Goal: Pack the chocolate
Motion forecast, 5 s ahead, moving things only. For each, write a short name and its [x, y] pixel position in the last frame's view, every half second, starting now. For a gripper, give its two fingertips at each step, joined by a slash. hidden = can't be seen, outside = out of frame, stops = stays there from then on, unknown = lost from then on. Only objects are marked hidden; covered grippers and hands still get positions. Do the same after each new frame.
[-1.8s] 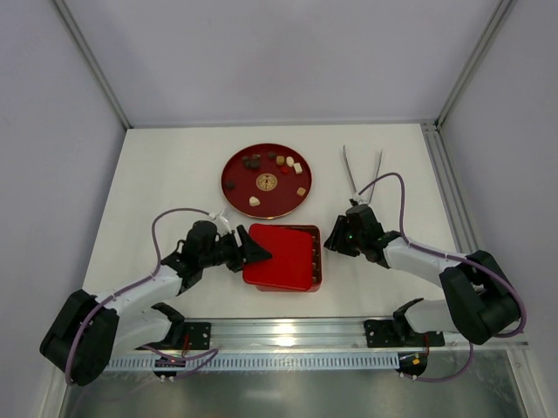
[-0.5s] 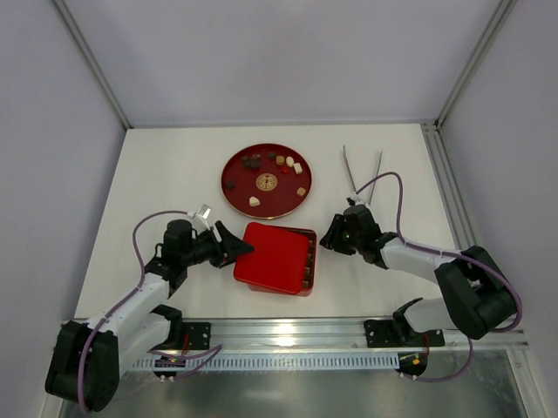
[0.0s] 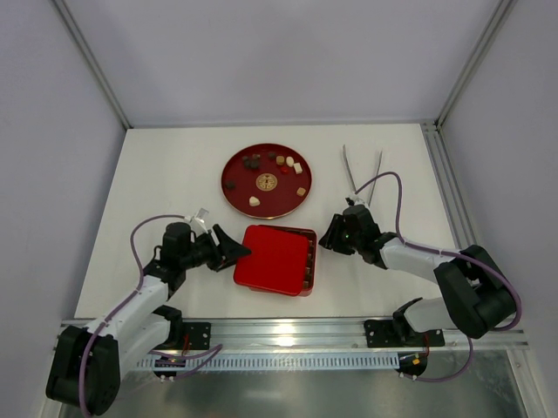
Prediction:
robot's right gripper: [320, 242]/[329, 244] [319, 243]/[329, 245] [316, 244]/[325, 246] [314, 246]/[323, 248] [311, 248]/[321, 250] [310, 250]/[320, 251] stops

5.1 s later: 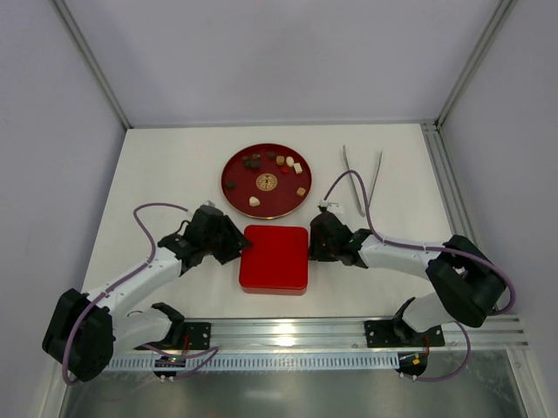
red square lid: [274, 257] [274, 256] [274, 255] [273, 255] [274, 255] [279, 254] [285, 252] [286, 251] [284, 249] [289, 251] [294, 252]
red chocolate tin base: [275, 260] [274, 259] [274, 259] [273, 259] [274, 259] [279, 258] [285, 256] [286, 255] [284, 253] [289, 254] [294, 255]
robot's left gripper: [241, 253]/[252, 244] [242, 251]/[253, 242] [242, 250]/[253, 242] [240, 253]/[252, 244] [240, 255]/[252, 246] [247, 255]/[257, 247] [250, 254]/[260, 246] [252, 254]/[260, 247] [251, 251]/[258, 244] [257, 253]/[264, 247] [258, 256]/[266, 250]
robot's right gripper: [309, 253]/[319, 254] [310, 253]/[320, 253] [310, 252]/[320, 253] [309, 252]/[322, 252] [318, 249]/[333, 251] [314, 249]/[328, 250] [310, 257]/[324, 258] [307, 257]/[319, 259] [307, 255]/[317, 258] [314, 242]/[328, 246] [315, 226]/[329, 230]

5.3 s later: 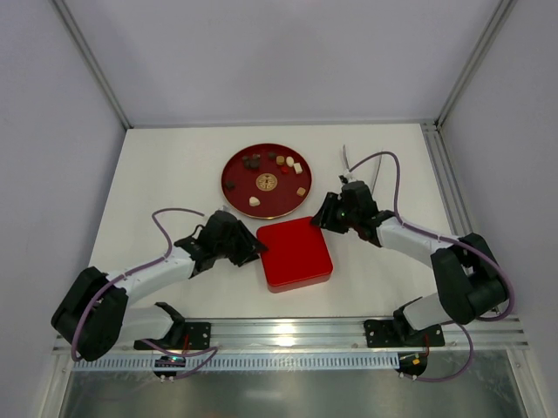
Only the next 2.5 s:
robot's left gripper: [258, 256]/[266, 250] [251, 254]/[262, 245] [253, 239]/[261, 232] [257, 237]/[264, 231] [249, 239]/[261, 231] [227, 216]/[250, 210]
robot's right gripper: [313, 223]/[322, 225] [310, 220]/[318, 222] [309, 218]/[318, 221] [311, 217]/[319, 219] [313, 228]/[330, 232] [327, 192]/[355, 197]

